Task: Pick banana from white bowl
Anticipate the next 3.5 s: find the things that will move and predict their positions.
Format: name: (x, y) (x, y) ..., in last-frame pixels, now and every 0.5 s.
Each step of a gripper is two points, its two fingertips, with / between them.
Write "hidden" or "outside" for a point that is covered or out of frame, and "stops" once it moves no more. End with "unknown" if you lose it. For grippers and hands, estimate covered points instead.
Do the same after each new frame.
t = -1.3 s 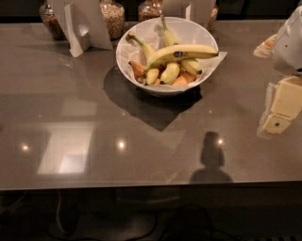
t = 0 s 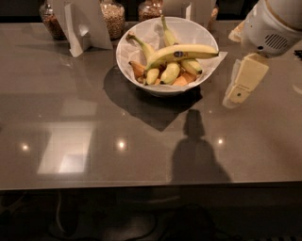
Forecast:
robot gripper: (229, 106)/(230, 38) (210, 90)/(213, 26) (194, 77)/(199, 19) (184, 72)/(189, 26) (176, 68)/(181, 34) (174, 63)/(176, 41) (174, 58)/(175, 44) (175, 59)/(176, 44)

